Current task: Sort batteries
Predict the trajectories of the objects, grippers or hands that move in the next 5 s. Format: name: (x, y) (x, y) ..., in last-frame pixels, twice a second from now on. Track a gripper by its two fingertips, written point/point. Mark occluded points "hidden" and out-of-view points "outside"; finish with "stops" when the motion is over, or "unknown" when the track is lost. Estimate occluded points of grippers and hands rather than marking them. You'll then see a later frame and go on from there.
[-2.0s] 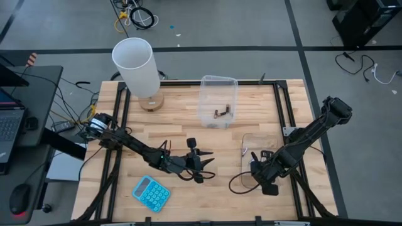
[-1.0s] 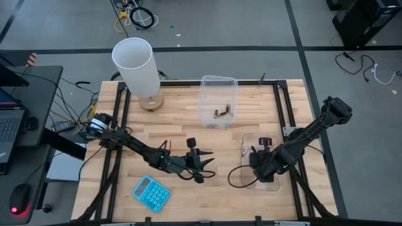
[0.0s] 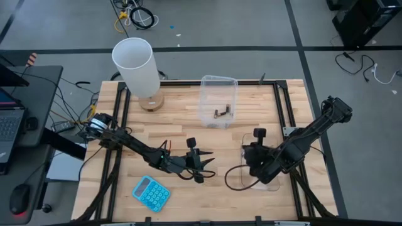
robot's left gripper: (213, 153)/(214, 158) (213, 155)/(214, 160) (214, 162)/(214, 167) (211, 167)/(212, 173) (213, 180)/(212, 184) (219, 167)/(219, 169) (217, 163)/(217, 165) (220, 158)/(220, 160) (209, 154)/(209, 156) (196, 141)/(196, 143) (185, 129)/(185, 131)
robot's right gripper: (244, 146)/(244, 146) (231, 157)/(231, 157) (223, 165)/(223, 165) (216, 169)/(216, 169) (215, 167)/(215, 167) (215, 168)/(215, 168) (216, 168)/(216, 168) (214, 164)/(214, 164) (215, 167)/(215, 167) (207, 155)/(207, 155) (221, 138)/(221, 138)

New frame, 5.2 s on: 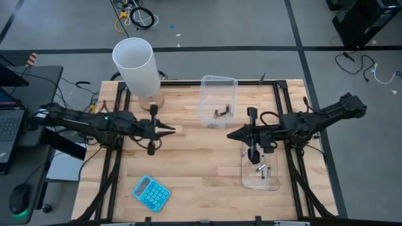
robot's left gripper: (177, 129)/(177, 132) (169, 127)/(170, 130) (175, 124)/(176, 127) (187, 130)/(187, 132) (196, 132)/(197, 134) (210, 127)/(211, 130) (210, 119)/(212, 126) (208, 114)/(210, 120) (208, 110)/(210, 116) (202, 111)/(204, 117) (191, 107)/(191, 107)
robot's right gripper: (226, 137)/(226, 137) (232, 117)/(232, 117) (220, 114)/(220, 114) (226, 122)/(226, 122) (240, 135)/(240, 135) (252, 146)/(252, 146) (254, 151)/(254, 151) (253, 150)/(253, 150) (252, 158)/(252, 158) stops

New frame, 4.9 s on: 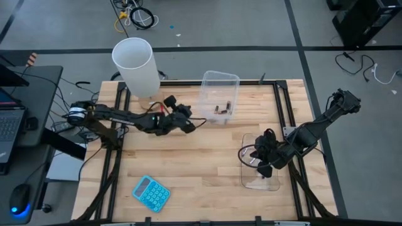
robot's left gripper: (191, 107)/(191, 107) (198, 111)/(198, 111) (203, 114)/(203, 114) (207, 115)/(207, 115) (205, 117)/(205, 117) (206, 114)/(207, 114) (207, 114)/(207, 114) (205, 128)/(205, 128) (205, 140)/(205, 140) (202, 142)/(202, 142) (202, 143)/(202, 143)
robot's right gripper: (251, 156)/(251, 156) (250, 156)/(250, 156) (250, 154)/(250, 154) (250, 155)/(250, 155) (250, 155)/(250, 155) (250, 154)/(250, 154) (250, 154)/(250, 154) (254, 189)/(254, 189) (261, 207)/(261, 207) (259, 195)/(259, 195) (258, 188)/(258, 188)

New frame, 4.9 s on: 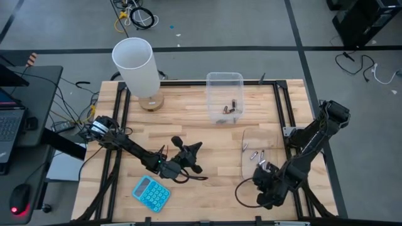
clear plastic lid: (260, 156) (261, 149) (262, 140) (261, 132) (261, 128) (260, 124) (260, 123) (261, 123) (260, 121) (258, 116) (257, 109)
robot's right gripper: (258, 189)/(258, 189) (259, 180)/(259, 180) (268, 168)/(268, 168) (267, 159)/(267, 159) (267, 150)/(267, 150) (266, 141)/(266, 141) (267, 151)/(267, 151) (274, 154)/(274, 154) (273, 146)/(273, 146) (270, 140)/(270, 140) (268, 134)/(268, 134)

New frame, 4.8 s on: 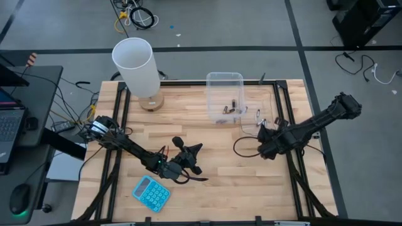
clear plastic lid: (258, 112) (257, 106) (256, 102) stops
robot's left gripper: (202, 144)/(202, 144) (202, 144)/(202, 144) (202, 144)/(202, 144) (202, 144)/(202, 144) (202, 144)/(202, 144) (203, 150)/(203, 150) (214, 164)/(214, 164) (216, 144)/(216, 144) (185, 138)/(185, 138) (174, 137)/(174, 137) (164, 132)/(164, 132)
robot's right gripper: (269, 136)/(269, 136) (267, 131)/(267, 131) (262, 126)/(262, 126) (258, 122)/(258, 122) (257, 124)/(257, 124) (253, 135)/(253, 135) (229, 149)/(229, 149) (216, 139)/(216, 139) (230, 130)/(230, 130) (242, 129)/(242, 129) (254, 127)/(254, 127)

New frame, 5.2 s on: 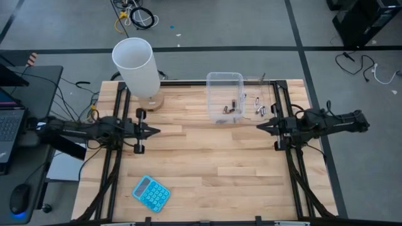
robot's left gripper: (161, 131)/(161, 131) (154, 131)/(154, 131) (154, 137)/(154, 137) (158, 140)/(158, 140) (158, 139)/(158, 139) (158, 138)/(158, 138) (158, 138)/(158, 138) (159, 138)/(159, 138) (160, 138)/(160, 138) (159, 135)/(159, 136) (158, 136)/(158, 136)
robot's right gripper: (255, 127)/(255, 127) (264, 124)/(264, 124) (265, 124)/(265, 124) (253, 137)/(253, 137) (252, 133)/(252, 133) stops

